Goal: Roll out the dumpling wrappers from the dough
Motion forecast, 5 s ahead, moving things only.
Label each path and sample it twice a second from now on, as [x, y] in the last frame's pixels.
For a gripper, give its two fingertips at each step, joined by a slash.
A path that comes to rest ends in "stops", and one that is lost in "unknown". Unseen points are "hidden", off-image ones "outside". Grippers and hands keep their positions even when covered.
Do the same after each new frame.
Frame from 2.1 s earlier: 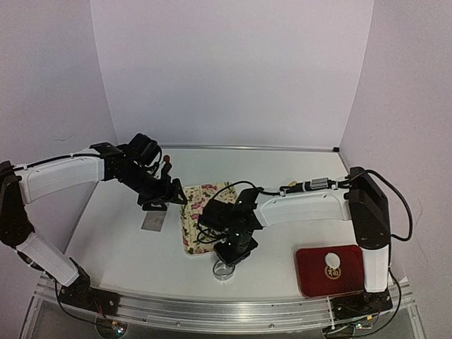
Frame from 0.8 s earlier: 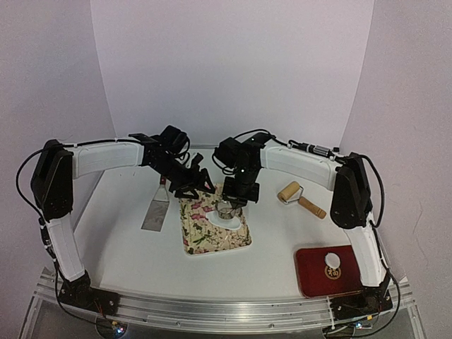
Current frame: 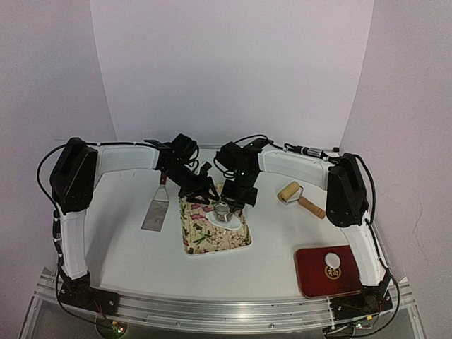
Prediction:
left gripper: [209, 203]/[219, 200] [210, 206]/[218, 203] [210, 207]/[219, 204] [210, 212]/[218, 210] [212, 212]/[217, 210] stops

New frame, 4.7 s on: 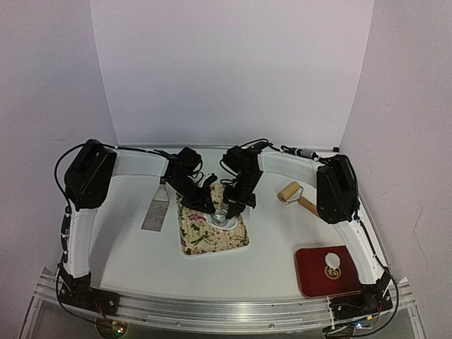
white dough scrap: [208, 219] [210, 219] [212, 215] [209, 217] [204, 224] [203, 226] [203, 226] [201, 226] [199, 227] [194, 228] [189, 234]
left gripper: [212, 214]/[215, 212] [211, 216]/[216, 214] [201, 212]/[211, 211] [194, 211]/[206, 210] [192, 218]/[204, 215] [194, 225]/[204, 222] [198, 224]/[204, 222] [197, 225]/[200, 224] [193, 227]/[195, 226] [186, 230]/[189, 228] [183, 235]/[185, 233]

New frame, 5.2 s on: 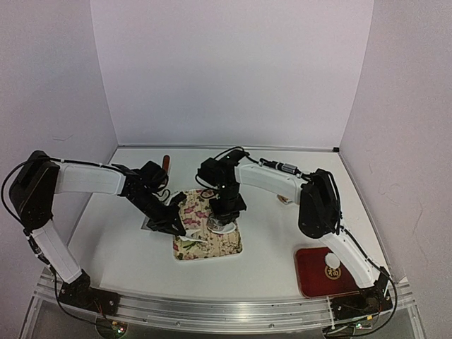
metal ring cutter: [216, 222] [216, 222] [216, 222] [216, 222] [215, 223] [210, 224] [205, 224] [203, 224] stops
white dough wrapper: [216, 225] [216, 225] [216, 225] [216, 225] [216, 226] [211, 226] [206, 227] [203, 227] stops
white dough scrap: [189, 236] [189, 243] [189, 246] [189, 246] [189, 246] [187, 246] [184, 246] stops
white dough scrap: [227, 227] [227, 227] [227, 227] [227, 227] [227, 227] [223, 228] [218, 228] [215, 228] stops
left gripper: [184, 235]/[186, 234] [180, 228]/[193, 226] [203, 213]/[217, 214] [216, 213]/[230, 218] [214, 222]/[227, 226] [212, 226]/[221, 230] [210, 227]/[215, 229] [210, 221]/[215, 224] [209, 223]/[213, 226] [208, 225]/[212, 227] [206, 226]/[210, 228]
right gripper: [222, 222]/[226, 222] [218, 218]/[231, 217] [230, 210]/[250, 212] [242, 207]/[267, 212] [244, 206]/[270, 213] [233, 209]/[255, 216] [222, 214]/[238, 220] [220, 219]/[232, 224] [220, 218]/[229, 223] [218, 220]/[226, 224] [214, 222]/[222, 227]

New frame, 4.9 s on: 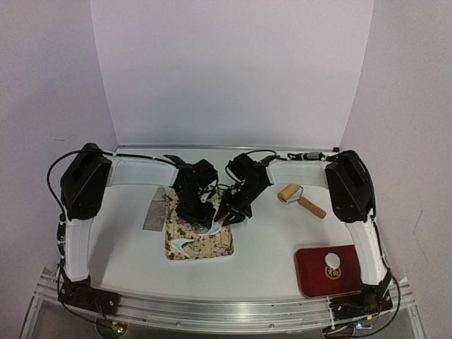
metal ring cutter: [200, 225] [200, 225] [197, 224] [195, 223] [193, 222] [191, 220] [191, 220] [191, 220] [191, 220] [192, 220] [196, 215]
white dough wrapper: [200, 227] [200, 227] [197, 227] [195, 226] [193, 225] [191, 223] [191, 222] [191, 222] [191, 222] [192, 222] [196, 216]
white dough scrap: [213, 229] [213, 230] [209, 229] [212, 228] [210, 232] [209, 238] [211, 241] [214, 244] stops
left gripper: [206, 226]/[210, 228] [206, 226]/[209, 228] [203, 225]/[207, 228] [202, 225]/[206, 227] [200, 223]/[203, 225] [192, 220]/[199, 221] [179, 215]/[193, 215] [165, 210]/[187, 208] [160, 208]/[185, 205] [162, 209]/[187, 205] [164, 211]/[189, 206]
right gripper: [215, 221]/[222, 226] [213, 224]/[221, 229] [212, 225]/[216, 228] [217, 226]/[220, 228] [215, 231]/[218, 233] [210, 231]/[214, 233] [204, 221]/[213, 223] [198, 211]/[211, 212] [196, 212]/[210, 213] [197, 218]/[205, 219] [201, 215]/[204, 216]

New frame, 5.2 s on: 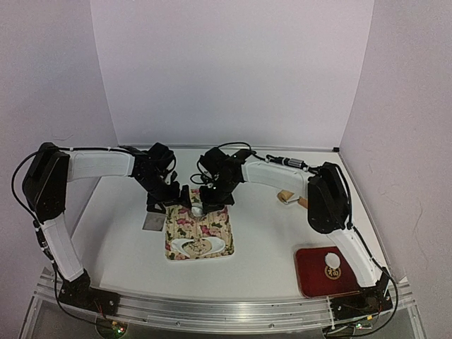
metal ring cutter: [198, 210] [205, 197] [210, 200] [223, 192] [250, 199] [260, 208] stops
white dough wrapper: [198, 212] [206, 199] [225, 204] [227, 204] [227, 204] [227, 204] [227, 204] [228, 205] [228, 205] [220, 204] [201, 203]
left gripper: [165, 213]/[191, 208] [180, 205]/[205, 200] [186, 207]/[210, 203] [182, 191]/[203, 188] [180, 192]/[204, 186] [202, 199]/[221, 193] [214, 203]/[226, 198] [222, 204]/[227, 200] [223, 202]/[226, 200] [216, 200]/[221, 199] [201, 196]/[208, 193]
right gripper: [203, 212]/[206, 213] [208, 197]/[212, 198] [204, 200]/[209, 200] [223, 191]/[227, 192] [255, 198]/[259, 199] [260, 204]/[273, 207] [259, 203]/[279, 206] stops

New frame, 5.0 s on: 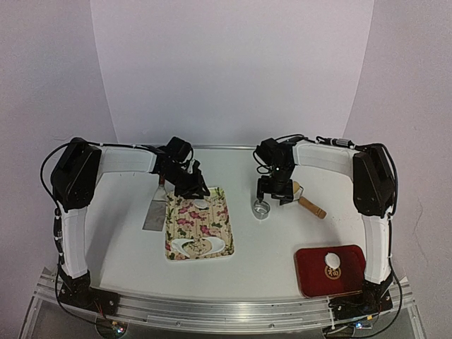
floral tray: [198, 225] [198, 225] [199, 225] [200, 224] [202, 224] [205, 224] [210, 224] stops
white dough wrapper: [201, 203] [200, 204] [200, 204] [202, 204] [205, 204] [209, 204] [216, 204] stops
white dough scrap: [181, 246] [181, 246] [181, 246] [182, 245] [184, 245] [186, 245] [189, 243] stops
white dough scrap: [215, 246] [215, 246] [215, 246] [216, 246] [218, 246] [220, 246] [223, 246] stops
metal spatula with wooden handle: [158, 201] [158, 201] [158, 201] [157, 198] [155, 195] [162, 192] [182, 191] [184, 189] [180, 187] stops
left gripper: [203, 198]/[210, 195] [167, 175]/[188, 169] [161, 165]/[177, 159] [158, 161]/[169, 156] [155, 157]/[161, 153] [156, 153]/[160, 150] [164, 150]/[169, 147] [160, 153]/[165, 148] [152, 157]/[157, 152] [150, 161]/[155, 154] [150, 163]/[155, 157]
right gripper: [259, 201]/[280, 205] [262, 194]/[285, 196] [267, 176]/[291, 181] [266, 174]/[290, 180] [265, 173]/[289, 178] [254, 168]/[277, 174] [227, 160]/[248, 166] [227, 175]/[245, 180] [233, 197]/[248, 202] [237, 209]/[247, 213] [239, 215]/[245, 218]

